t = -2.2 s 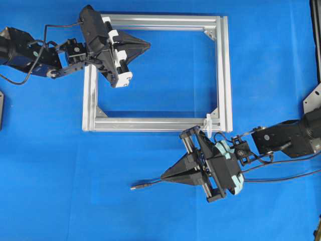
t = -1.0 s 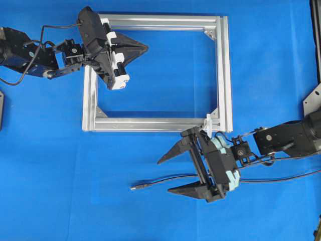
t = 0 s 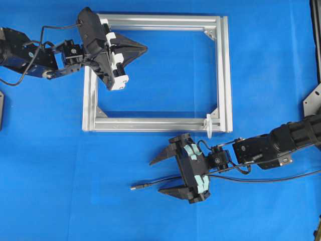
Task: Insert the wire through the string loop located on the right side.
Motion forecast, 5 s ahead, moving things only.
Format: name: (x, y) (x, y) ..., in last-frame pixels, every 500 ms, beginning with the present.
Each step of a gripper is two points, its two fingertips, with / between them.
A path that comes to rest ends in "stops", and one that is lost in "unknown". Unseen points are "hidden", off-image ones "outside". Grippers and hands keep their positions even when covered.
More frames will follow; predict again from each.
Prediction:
black wire with plug: (226, 178) (225, 174) (224, 174) (224, 174) (224, 174) (224, 174) (229, 170) (239, 164) (248, 158) (265, 148) (270, 134)
robot's right gripper: (158, 195)/(151, 165) (154, 180)/(154, 179) (154, 180)/(154, 179) (154, 181)/(154, 180) (154, 181)/(154, 180) (154, 181)/(154, 180) (154, 181)/(154, 180) (159, 179)/(158, 178) (195, 167)/(195, 166) (243, 151)/(243, 150) (249, 139)/(249, 139)

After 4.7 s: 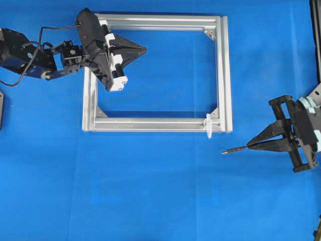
black wire with plug: (271, 144) (270, 127) (270, 126) (269, 125) (269, 125) (269, 125) (269, 125) (269, 125) (267, 125) (262, 126) (256, 127)
robot's right gripper: (251, 148)/(250, 147) (247, 127)/(247, 126) (247, 123)/(247, 122) (247, 123)/(247, 123) (246, 124)/(246, 123) (246, 124)/(246, 123) (246, 124)/(246, 123) (246, 124)/(246, 123) (246, 124)/(245, 123) (231, 124)/(231, 123) (214, 126)/(214, 125)

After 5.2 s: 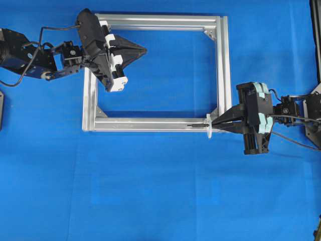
robot's left gripper: (144, 51)/(145, 53) (149, 81)/(149, 83) (149, 122)/(149, 125) (169, 124)/(169, 127) (201, 127)/(201, 129) (201, 120)/(201, 134) (201, 111)/(201, 143) (197, 113)/(198, 143) (197, 112)/(197, 142) (197, 112)/(198, 142) (198, 125)/(198, 130)

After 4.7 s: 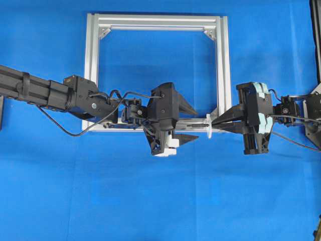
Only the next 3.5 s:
black wire with plug: (254, 128) (254, 128) (252, 128) (237, 130) (210, 131) (198, 130) (197, 129) (196, 127)
robot's left gripper: (197, 114)/(198, 140) (198, 125)/(198, 130) (197, 125)/(197, 130) (171, 123)/(171, 128) (104, 115)/(104, 120) (70, 114)/(70, 119) (74, 114)/(73, 124) (75, 104)/(73, 131)
robot's right gripper: (213, 126)/(213, 125) (212, 126)/(212, 125) (214, 142)/(212, 109) (213, 142)/(212, 108) (211, 142)/(210, 108) (209, 143)/(208, 108) stops

